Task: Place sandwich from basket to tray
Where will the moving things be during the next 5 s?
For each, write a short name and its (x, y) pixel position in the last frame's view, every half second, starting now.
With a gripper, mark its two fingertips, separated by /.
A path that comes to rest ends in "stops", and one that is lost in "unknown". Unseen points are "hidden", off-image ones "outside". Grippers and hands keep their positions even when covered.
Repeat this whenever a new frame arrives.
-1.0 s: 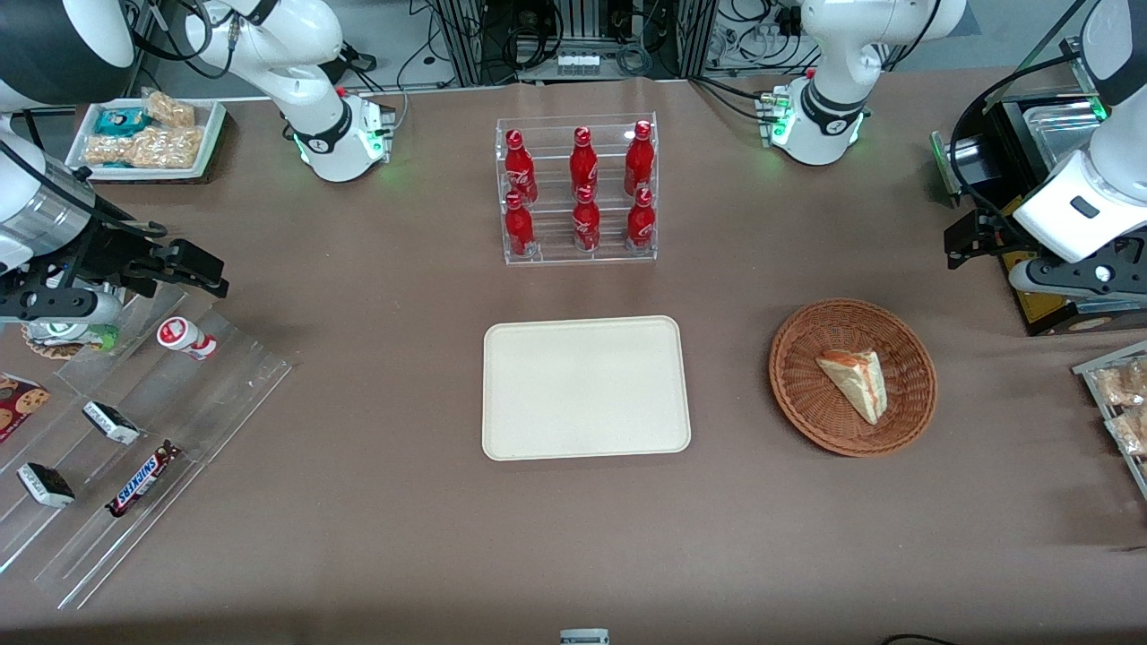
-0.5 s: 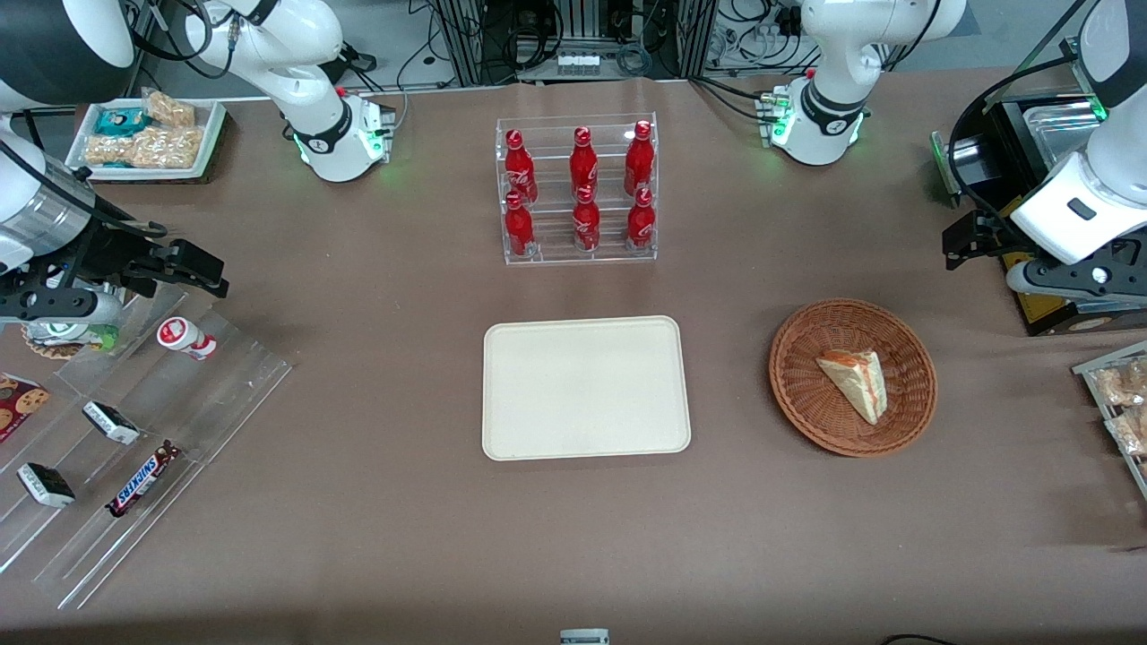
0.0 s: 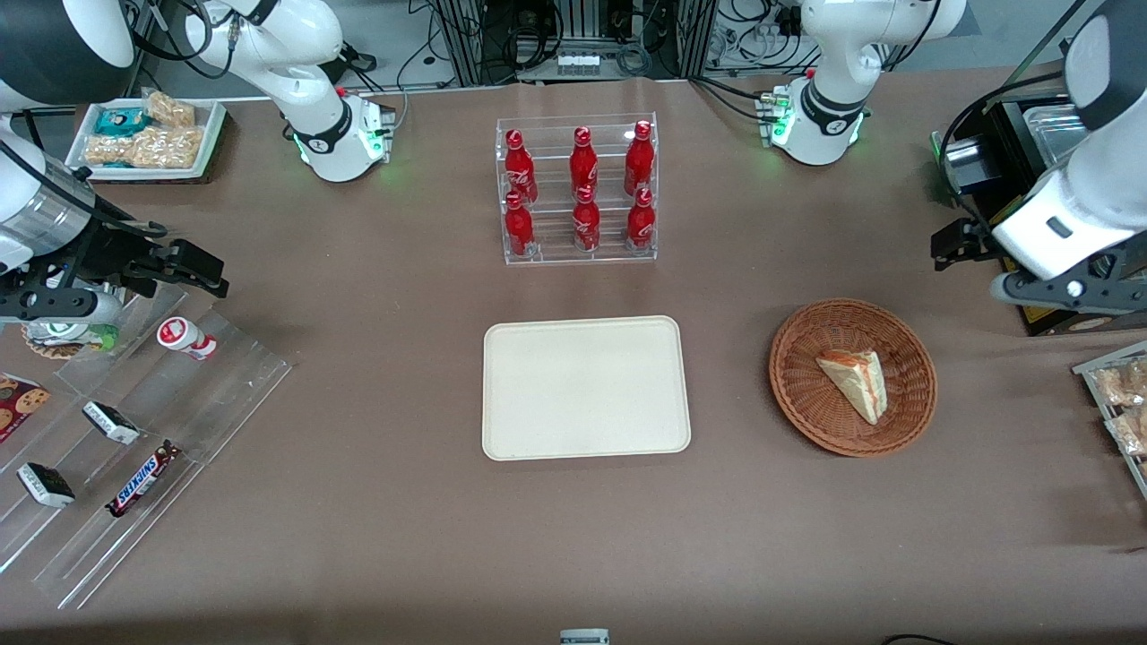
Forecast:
triangular sandwich: (857, 382) (857, 382) (857, 382) (857, 382) (857, 382) (839, 385) (741, 393) (630, 393) (587, 388) stops
gripper: (939, 265)/(1014, 272) (888, 319)/(951, 323) (856, 351)/(907, 339) (854, 386)/(886, 353) (847, 384)/(867, 363) (852, 377)/(860, 371) (739, 376)/(747, 373) (613, 372)/(620, 371) (576, 368)/(584, 367) (557, 371)/(594, 368) (628, 345)/(686, 330)

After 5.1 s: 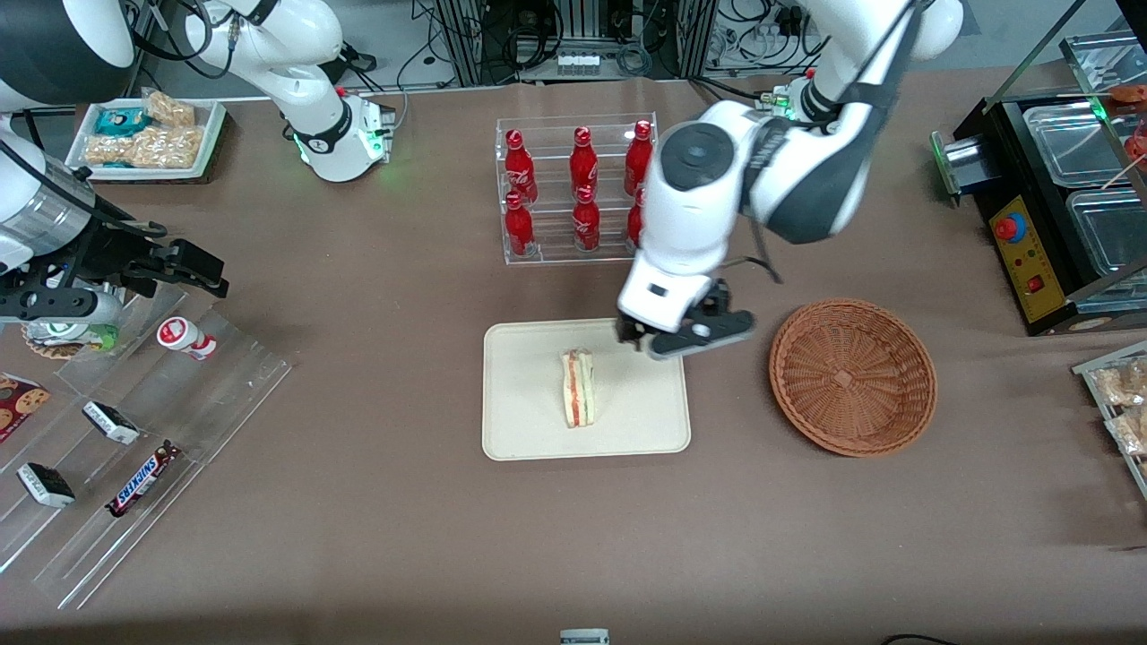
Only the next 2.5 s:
gripper: (642, 348)/(700, 332) (772, 361)/(832, 346) (879, 323)/(944, 315) (939, 265)/(1014, 268) (967, 261)/(1044, 263) (956, 264)/(1032, 266)

